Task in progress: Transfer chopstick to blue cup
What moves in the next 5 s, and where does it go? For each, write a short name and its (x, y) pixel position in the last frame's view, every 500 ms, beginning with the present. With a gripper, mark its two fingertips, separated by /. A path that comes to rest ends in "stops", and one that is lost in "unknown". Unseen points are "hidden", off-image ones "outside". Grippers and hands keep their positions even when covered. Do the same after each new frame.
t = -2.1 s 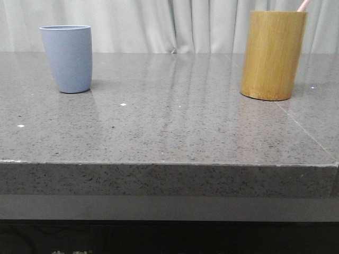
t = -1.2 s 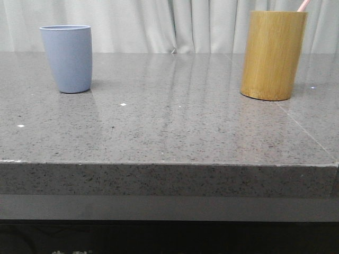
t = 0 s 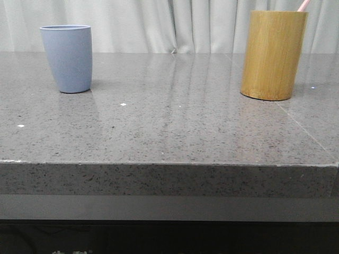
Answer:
blue cup: (67, 58) (67, 58) (67, 58) (67, 58) (67, 58) (108, 49) (149, 40) (172, 45) (175, 53) (177, 61) (178, 63)
black gripper: outside outside outside (6, 5)/(50, 6) (33, 43)/(59, 42) (77, 34)/(96, 33) (121, 24)/(133, 23) outside outside outside outside

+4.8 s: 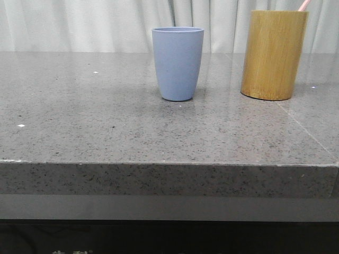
pink chopstick: (293, 22) (293, 22) (293, 22) hidden hidden hidden (184, 5) (182, 16) (187, 22) (185, 23) (182, 25)

